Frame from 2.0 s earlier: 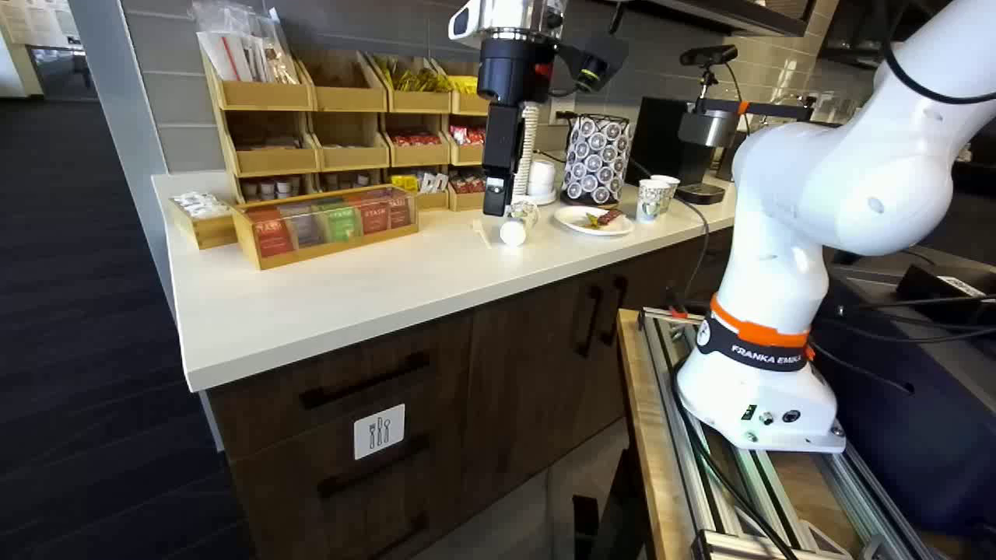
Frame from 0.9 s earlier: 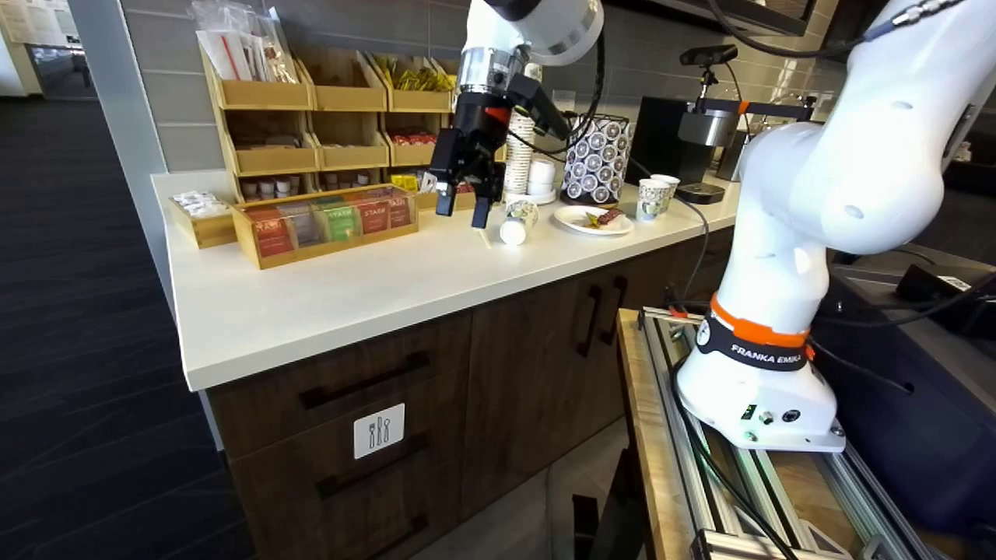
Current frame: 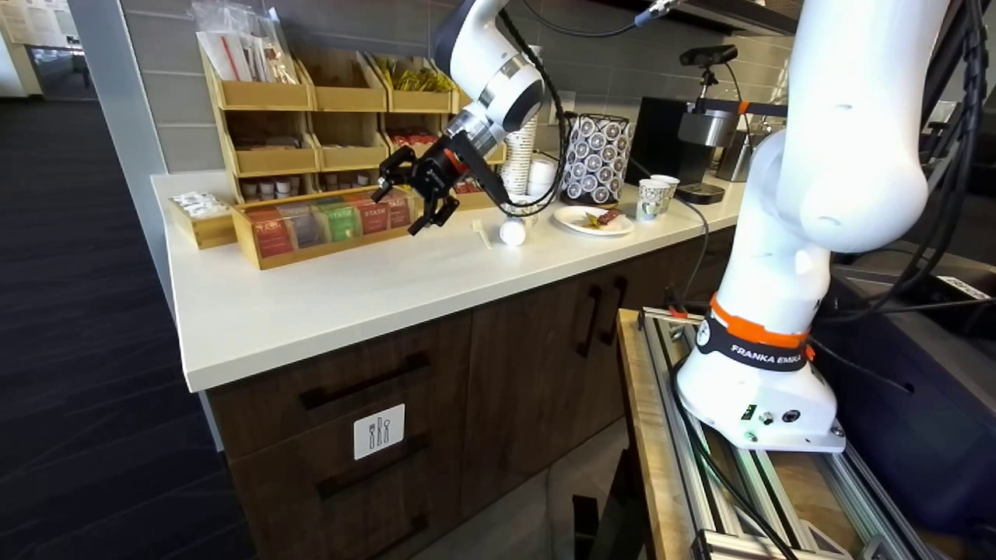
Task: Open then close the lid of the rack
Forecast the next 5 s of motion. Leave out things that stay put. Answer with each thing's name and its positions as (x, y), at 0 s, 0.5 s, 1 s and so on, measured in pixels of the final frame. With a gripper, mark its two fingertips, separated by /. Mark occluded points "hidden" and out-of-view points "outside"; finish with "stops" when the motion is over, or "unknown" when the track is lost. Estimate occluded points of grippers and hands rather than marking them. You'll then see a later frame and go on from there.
clear plastic rack lid: (330, 213) (330, 213) (330, 213) (330, 213) (330, 213) (330, 213) (330, 213) (326, 213) (323, 208) (318, 195) (315, 185)
gripper: (409, 233)/(375, 204) (404, 232)/(370, 201) (385, 235)/(354, 202) (369, 238)/(344, 202) (359, 237)/(338, 202) (356, 240)/(335, 206) (352, 238)/(333, 204) (348, 236)/(331, 200) (345, 227)/(332, 188) (344, 210)/(334, 169) (340, 192)/(333, 149)

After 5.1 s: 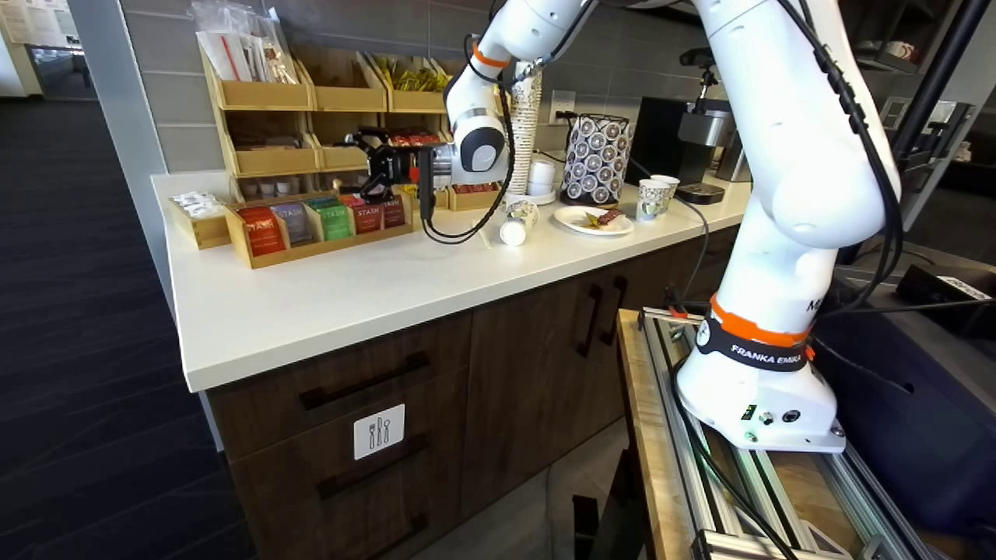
clear plastic rack lid: (314, 184) (322, 211) stops
gripper: (339, 190)/(332, 147) (333, 176)/(328, 132) (333, 176)/(328, 132) (340, 187)/(333, 143) (356, 211)/(344, 169) (363, 230)/(346, 192) (359, 237)/(342, 200) (351, 236)/(333, 200) (345, 240)/(326, 204) (341, 240)/(323, 204) (338, 234)/(321, 197)

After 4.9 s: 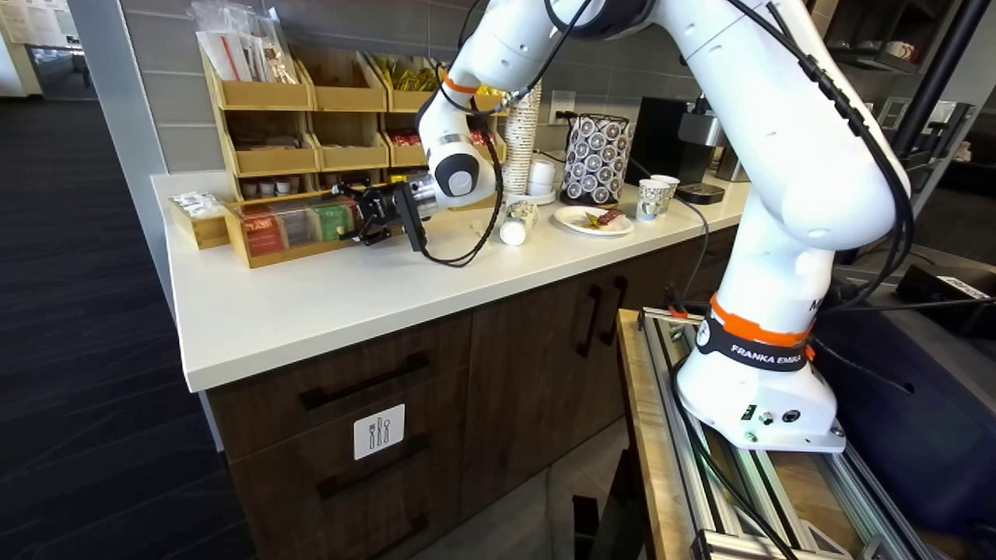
clear plastic rack lid: (321, 213) (315, 203) (311, 191) (308, 181) (307, 178) (305, 173) (303, 169) stops
gripper: (339, 237)/(322, 201) (334, 224)/(319, 186) (332, 206)/(321, 165) (325, 189)/(316, 146) (324, 184)/(315, 141) (321, 178)/(313, 135) (316, 165)/(307, 124) (310, 156)/(302, 115) (306, 151)/(298, 112) (305, 149)/(297, 112) (301, 142)/(297, 104)

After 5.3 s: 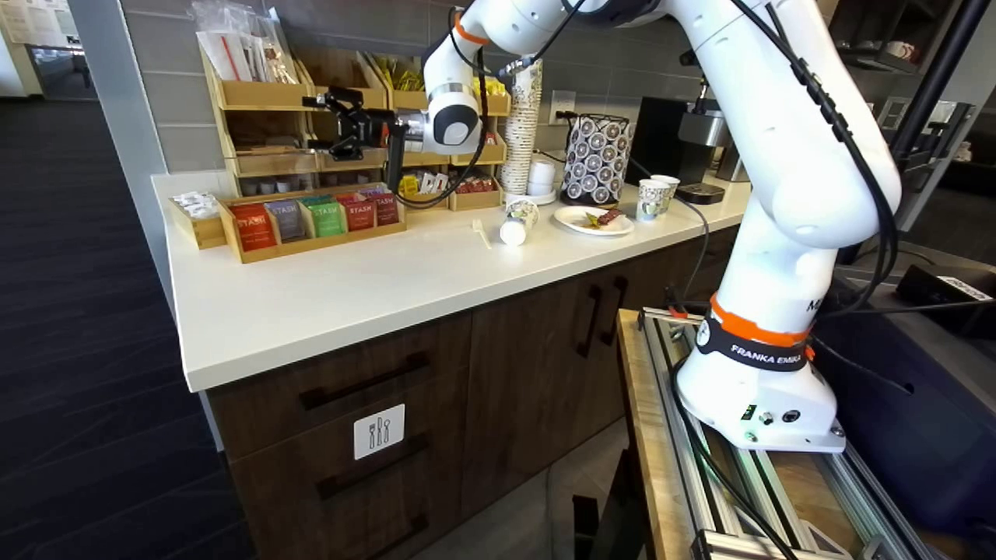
gripper: (308, 144)/(302, 105) (319, 154)/(313, 115) (320, 154)/(314, 115) (318, 148)/(313, 111) (311, 146)/(307, 112) (310, 146)/(306, 112) (311, 147)/(307, 112) (317, 150)/(312, 113) (321, 158)/(315, 119) stops

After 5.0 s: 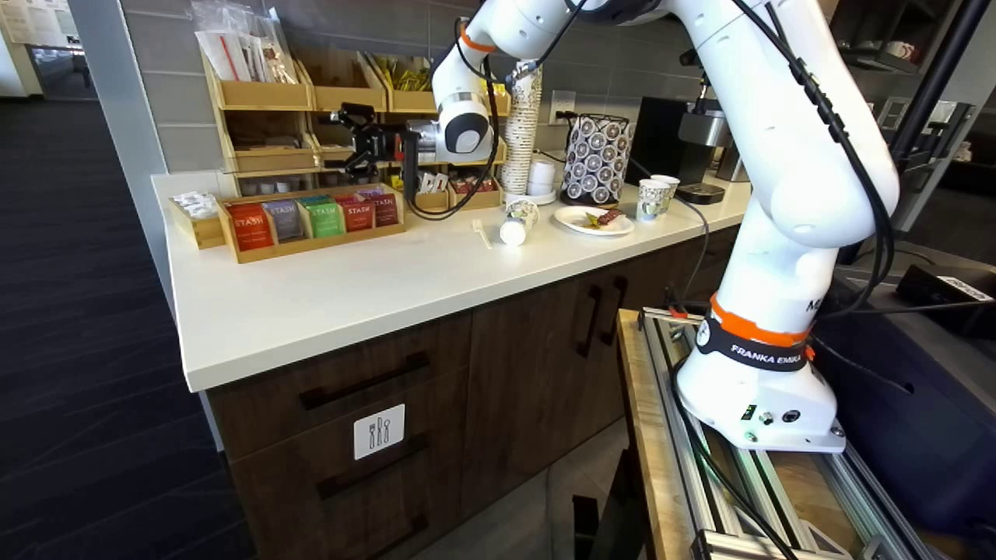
clear plastic rack lid: (299, 166) (300, 170) (302, 174) (305, 180) (307, 187) (310, 194) (311, 199) (311, 202) (311, 205) stops
gripper: (324, 165)/(317, 124) (325, 171)/(317, 130) (324, 178)/(316, 137) (325, 188)/(316, 147) (327, 202)/(318, 162) (330, 213)/(320, 173) (326, 218)/(315, 178) (324, 221)/(315, 181) (324, 227)/(314, 187) (326, 233)/(313, 194) (330, 242)/(314, 204)

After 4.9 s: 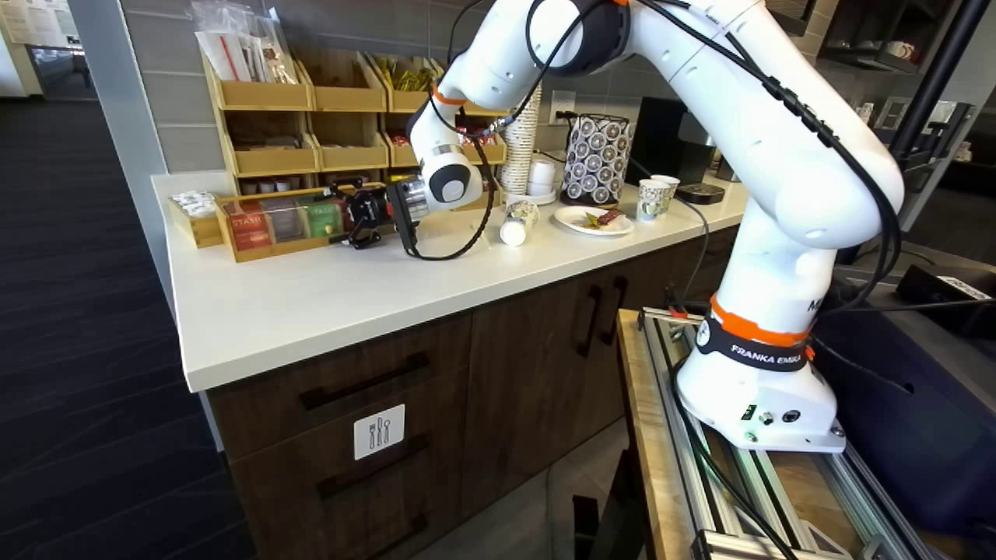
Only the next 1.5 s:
gripper: (330, 241)/(314, 203) (344, 244)/(323, 210) (369, 204)/(344, 175) (412, 162)/(382, 139)

